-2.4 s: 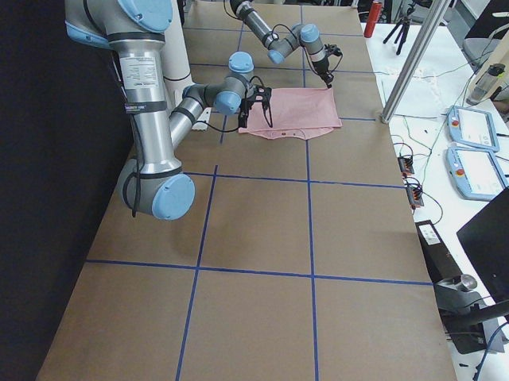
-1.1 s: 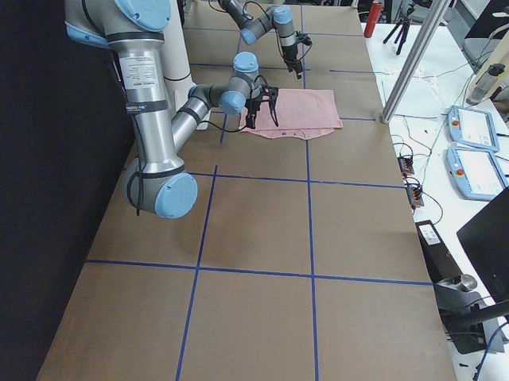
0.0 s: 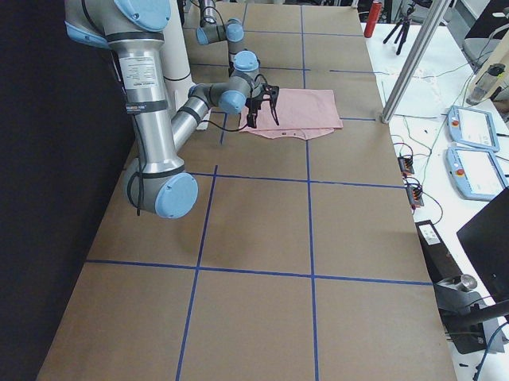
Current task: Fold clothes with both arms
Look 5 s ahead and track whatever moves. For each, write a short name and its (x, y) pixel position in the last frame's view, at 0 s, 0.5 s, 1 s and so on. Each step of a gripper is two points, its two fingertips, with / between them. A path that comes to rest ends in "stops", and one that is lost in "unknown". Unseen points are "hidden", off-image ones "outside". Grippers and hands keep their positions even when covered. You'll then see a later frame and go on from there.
robot's left gripper: (235, 88)/(244, 95) (234, 88)/(244, 95) (236, 89)/(245, 95) (238, 92)/(242, 95) (240, 92)/(240, 92) (243, 89)/(243, 89) stops
robot's right gripper: (259, 110)/(255, 127) (259, 110)/(255, 127) (259, 110)/(255, 127) (259, 111)/(255, 128) (259, 111)/(255, 128) (263, 113)/(257, 129) (259, 116)/(251, 130) (255, 123)/(246, 135) (254, 123)/(245, 134) (251, 124)/(242, 135) (250, 126)/(244, 133)

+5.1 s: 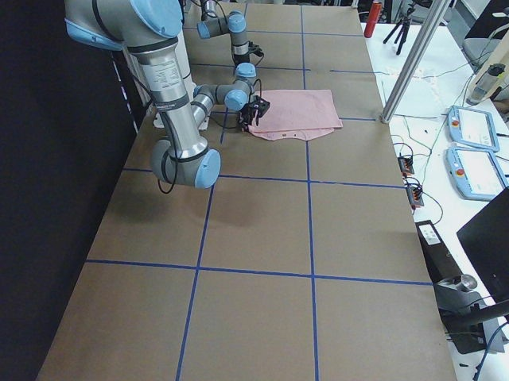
pink shirt: (292, 113) (292, 113) (291, 114) (285, 114) (280, 114) (286, 115) (292, 117) (296, 117) (298, 117) stops
robot's left gripper: (245, 88)/(245, 88) (245, 88)/(245, 88) (243, 86)/(243, 86) (231, 81)/(231, 81) (236, 78)/(236, 78) (264, 79)/(264, 79) (272, 83)/(272, 83) (303, 84)/(303, 84) (319, 73)/(327, 75) (321, 60)/(330, 63) (327, 24)/(331, 29)
robot's right gripper: (250, 127)/(246, 131) (250, 127)/(249, 128) (248, 121)/(247, 122) (235, 112)/(234, 113) (244, 112)/(243, 113) (268, 113)/(267, 114) (285, 115)/(284, 116) (309, 116)/(309, 117) (337, 121)/(331, 131) (352, 127)/(345, 142) (357, 162)/(358, 180)

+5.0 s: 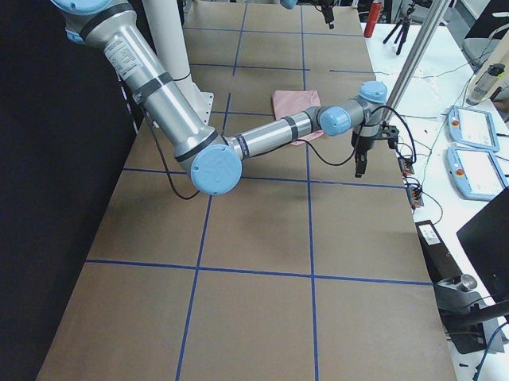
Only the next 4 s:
robot's left gripper: (327, 25)/(330, 30) outside/(324, 4) outside outside/(296, 1) outside/(294, 2) outside/(290, 3) stops
robot's right gripper: (357, 161)/(358, 178) (342, 211)/(349, 236) (318, 234)/(324, 262) (307, 232)/(309, 261) (302, 235)/(302, 264) (294, 241)/(293, 269) (292, 239)/(290, 266) (293, 237)/(292, 264) (295, 236)/(293, 263)

